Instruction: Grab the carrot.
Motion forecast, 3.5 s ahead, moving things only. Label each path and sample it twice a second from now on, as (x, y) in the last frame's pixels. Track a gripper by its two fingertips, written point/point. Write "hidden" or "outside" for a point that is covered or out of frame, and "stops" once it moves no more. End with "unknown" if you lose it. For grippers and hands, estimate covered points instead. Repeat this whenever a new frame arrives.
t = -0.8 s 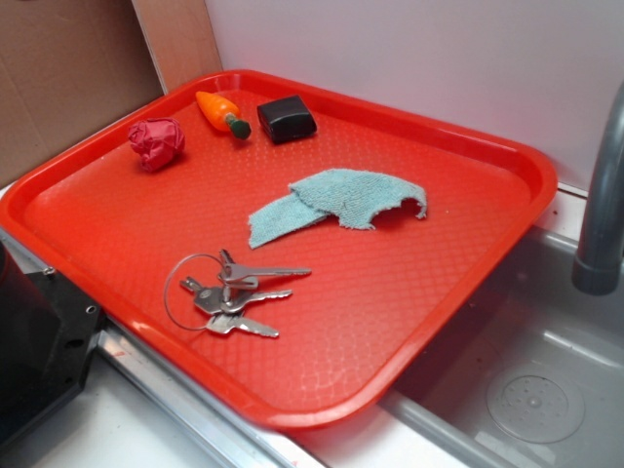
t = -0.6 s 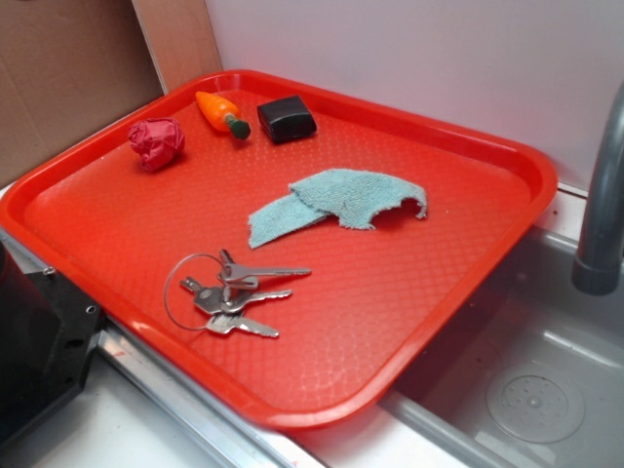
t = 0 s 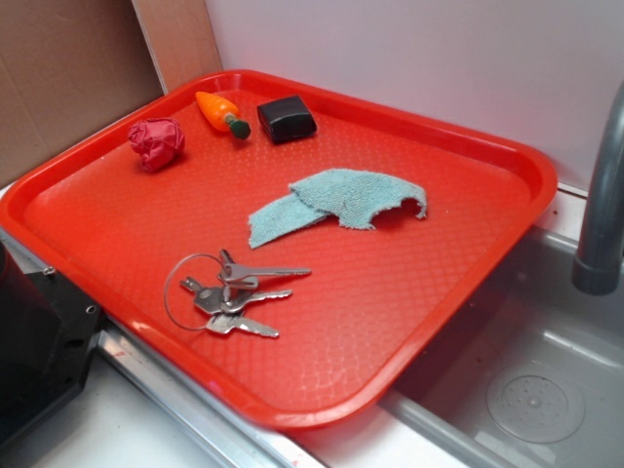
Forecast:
orange toy carrot: (222, 114) (222, 114) (222, 114) (222, 114) (222, 114) (224, 116) (200, 74) (154, 28)
robot's right gripper: outside (84, 16)/(167, 1) (135, 58)/(206, 37) (174, 90)/(235, 70) (189, 113)/(245, 97) (203, 118)/(239, 107) (192, 88)/(231, 78) (163, 25)/(210, 18)

